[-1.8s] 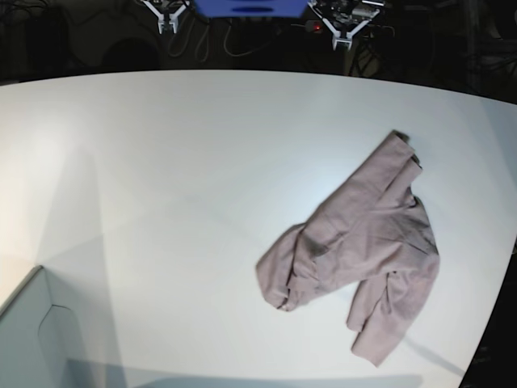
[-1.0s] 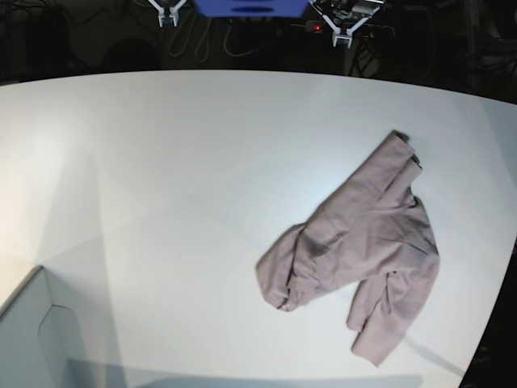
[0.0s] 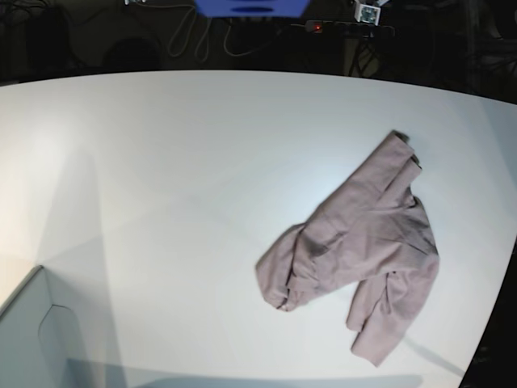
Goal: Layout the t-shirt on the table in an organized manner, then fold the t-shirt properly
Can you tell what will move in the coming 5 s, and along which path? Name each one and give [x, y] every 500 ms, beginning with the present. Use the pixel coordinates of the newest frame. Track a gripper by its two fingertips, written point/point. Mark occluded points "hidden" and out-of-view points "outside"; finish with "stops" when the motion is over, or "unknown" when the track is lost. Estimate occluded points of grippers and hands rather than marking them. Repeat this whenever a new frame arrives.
mauve t-shirt: [364, 249] [364, 249] [364, 249] [363, 249] [363, 250] [314, 221] [288, 203] [285, 198] stops
robot's left gripper: [354, 2]/[354, 2] [388, 94]/[370, 94] [405, 129]/[370, 135] [420, 146]/[389, 158] [362, 158]/[361, 159] [203, 180]/[202, 179] [151, 176]/[129, 155] [340, 236]/[302, 228] [447, 207]/[424, 222] [452, 205]/[433, 224] [439, 219]/[438, 220]
robot's right gripper: outside [132, 43]/[131, 44] [163, 50]/[144, 57] [163, 54]/[143, 60] [162, 55]/[142, 61] [108, 68]/[89, 72] [98, 69]/[79, 73] [99, 85]/[80, 88] [102, 104]/[83, 106] [106, 94]/[87, 96] [105, 92]/[87, 94]

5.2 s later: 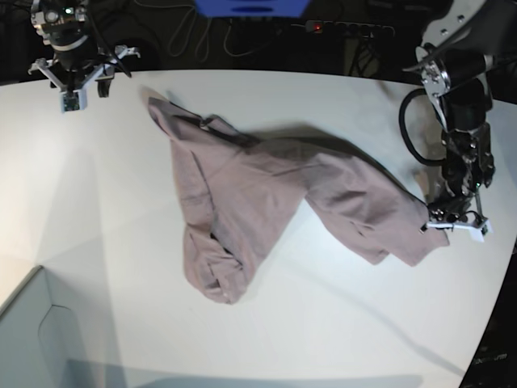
mauve t-shirt: [285, 198] [292, 194] [297, 192] [299, 188] [295, 182] [275, 254] [218, 334] [217, 379] [252, 332] [272, 260] [279, 227]
robot's left gripper: [439, 224]/[438, 224] [463, 200]/[463, 200] [473, 171]/[472, 171] [476, 162]/[475, 163] [497, 242]/[496, 242] [456, 347]/[455, 348] outside outside [436, 348]/[435, 348] [466, 204]/[465, 204] [454, 149]/[453, 149]
robot's right gripper: [105, 92]/[87, 94] [142, 100]/[113, 102] [190, 112]/[163, 117] [175, 112]/[173, 112] [125, 201]/[123, 202] [104, 329]/[102, 329] outside outside [86, 345]/[84, 346] [160, 156]/[158, 157] [131, 112]/[129, 113]

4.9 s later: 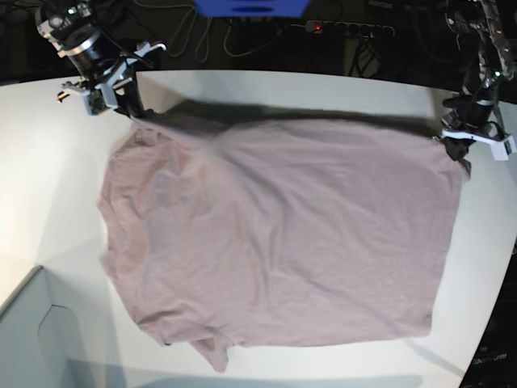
mauve t-shirt: [279, 231] [279, 209] [279, 220] [273, 238] [272, 240] stops
robot's left gripper: [456, 157]/[455, 157] [486, 146]/[486, 146] [487, 162]/[487, 162] [472, 223]/[472, 223] [472, 225]/[471, 225] [471, 217]/[464, 223] [478, 198]/[459, 214] [479, 204]/[462, 223] [482, 200]/[466, 220] [472, 197]/[460, 214] [474, 229]/[474, 230]
robot's right gripper: [139, 115]/[137, 116] [142, 94]/[140, 95] [139, 131]/[137, 132] [133, 204]/[131, 204] [168, 231]/[167, 231] [168, 224]/[154, 230] [147, 198]/[122, 206] [152, 163]/[127, 171] [141, 159]/[116, 166] stops

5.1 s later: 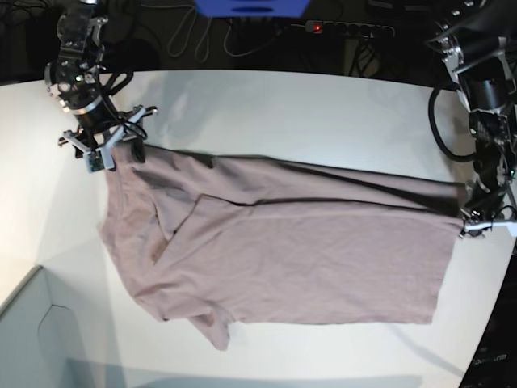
mauve t-shirt: [270, 242] [270, 242] [270, 242] [270, 242] [270, 242] [270, 237] [272, 266] [274, 245] [277, 217] [273, 196] [271, 188]
robot's left gripper: [473, 233]/[473, 234] [465, 237]/[451, 253] [482, 190]/[471, 207] [468, 188]/[458, 204] [460, 192]/[459, 193] [465, 184]/[465, 185] [484, 233]/[483, 234] [488, 239]/[487, 240] [476, 166]/[476, 167] [472, 138]/[471, 139] [471, 126]/[470, 126]
robot's right gripper: [141, 160]/[117, 167] [141, 159]/[117, 166] [130, 164]/[105, 170] [100, 162]/[74, 166] [134, 158]/[108, 162] [112, 151]/[110, 151] [86, 238]/[84, 239] [91, 224]/[89, 225] [109, 143]/[108, 144] [100, 109]/[98, 109] [100, 106]/[98, 107]

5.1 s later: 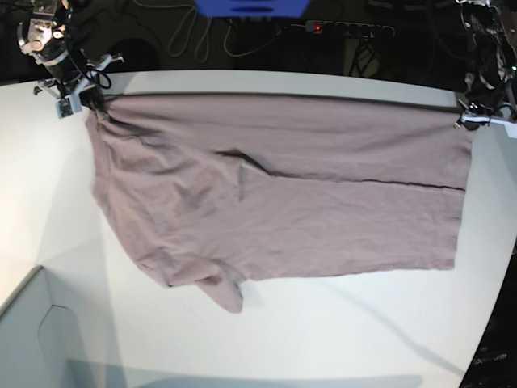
mauve t-shirt: [271, 187] [269, 175] [269, 174] [269, 173] [269, 173] [269, 173] [269, 173] [269, 173] [269, 173] [269, 172] [266, 169]
robot's left gripper: [471, 125]/[470, 126] [466, 110]/[465, 111] [467, 106]/[467, 106] [483, 118]/[472, 130] [503, 167]/[484, 187] outside/[500, 205] [505, 198]/[486, 219] [464, 227]/[440, 240] [463, 219]/[439, 233] [449, 224]/[448, 225] [444, 231]/[443, 232]
robot's right gripper: [101, 106]/[99, 106] [96, 92]/[95, 92] [96, 87]/[91, 89] [84, 113]/[67, 116] [106, 231]/[79, 236] [129, 255]/[107, 253] [145, 239]/[124, 241] [136, 235]/[135, 235] [136, 235]/[135, 235] [131, 233]/[130, 234] [114, 233]/[112, 233]

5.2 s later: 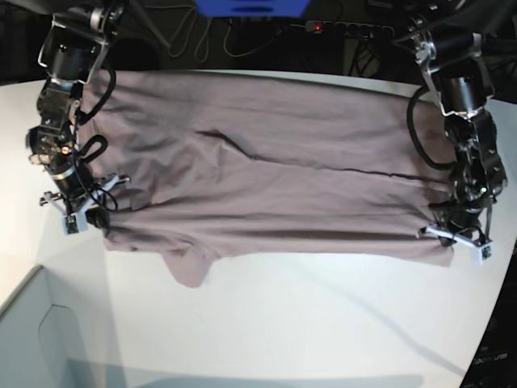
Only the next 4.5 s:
mauve t-shirt: [265, 167] [263, 149] [263, 141] stops
robot's left gripper: [447, 239]/[446, 240] [451, 191]/[450, 191] [450, 171]/[438, 178] [472, 171]/[453, 181] [468, 188]/[450, 199] [466, 195]/[449, 207] [460, 198]/[454, 203] stops
robot's right gripper: [107, 226]/[106, 226] [110, 178]/[108, 178] [116, 161]/[115, 161] [124, 160]/[107, 165] [125, 163]/[107, 168] [124, 166]/[106, 171] [123, 171]/[105, 176] [116, 218]/[96, 223] [158, 220]/[134, 229] [148, 220]/[140, 223]

